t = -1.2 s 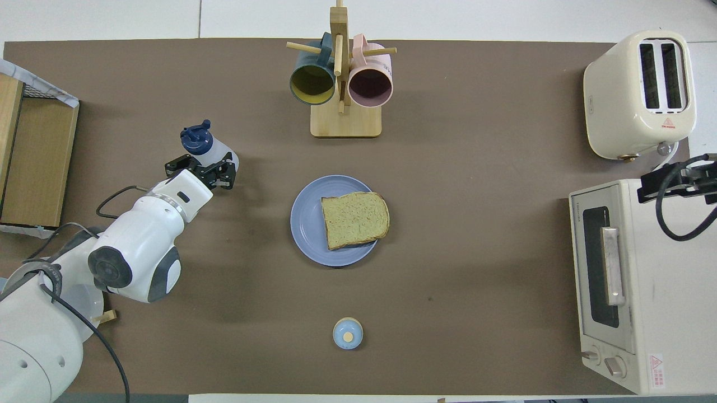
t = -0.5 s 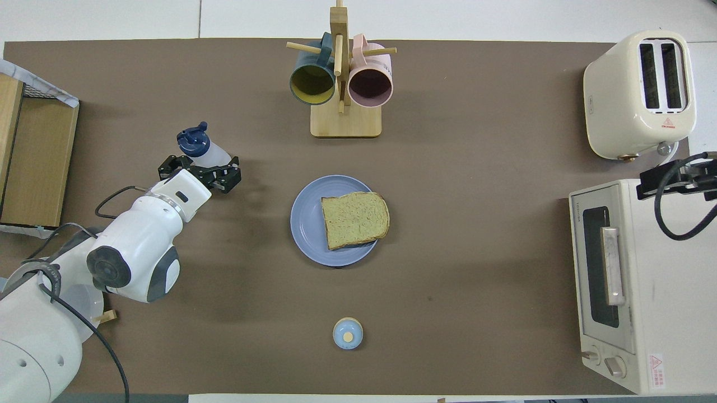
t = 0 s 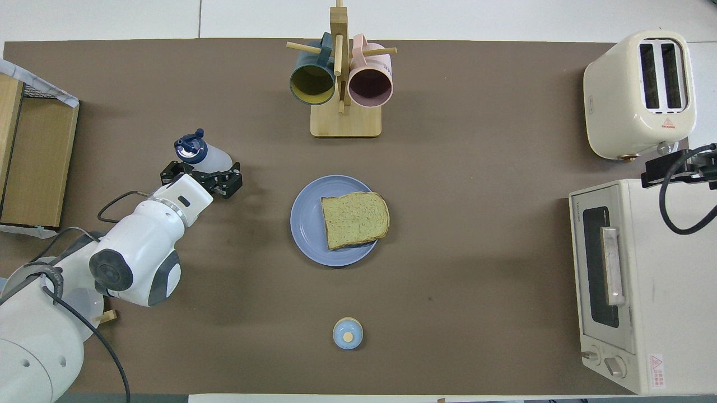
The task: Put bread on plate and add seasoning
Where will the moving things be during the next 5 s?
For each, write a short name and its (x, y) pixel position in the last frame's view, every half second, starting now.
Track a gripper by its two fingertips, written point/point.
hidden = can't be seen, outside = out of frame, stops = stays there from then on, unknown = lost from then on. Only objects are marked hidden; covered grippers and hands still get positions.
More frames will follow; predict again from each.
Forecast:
robot's left gripper: (235, 163)/(198, 157) (233, 172)/(196, 165) (227, 191)/(188, 184) (268, 209)/(230, 199) (290, 204)/(251, 196) (279, 185)/(234, 179) (252, 169)/(202, 170) (206, 162)/(152, 163) (131, 171)/(74, 167) (90, 169)/(28, 170) (97, 170)/(37, 171)

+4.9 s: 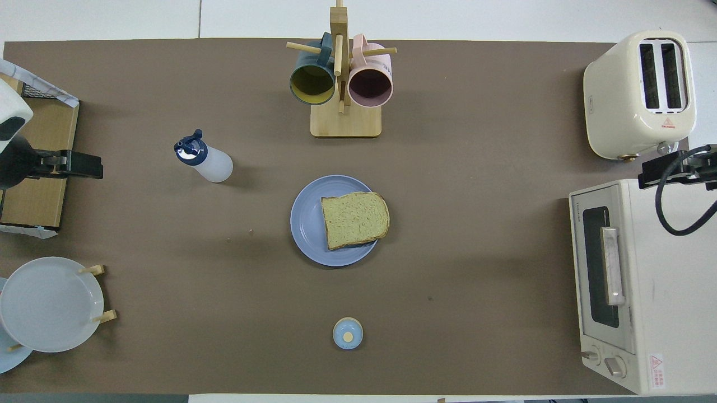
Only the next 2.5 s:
robot's left gripper: (95, 170)/(36, 171) (79, 165)/(17, 168) (93, 168)/(33, 170) (89, 175)/(30, 177) (84, 176)/(24, 179) (84, 185)/(24, 187)

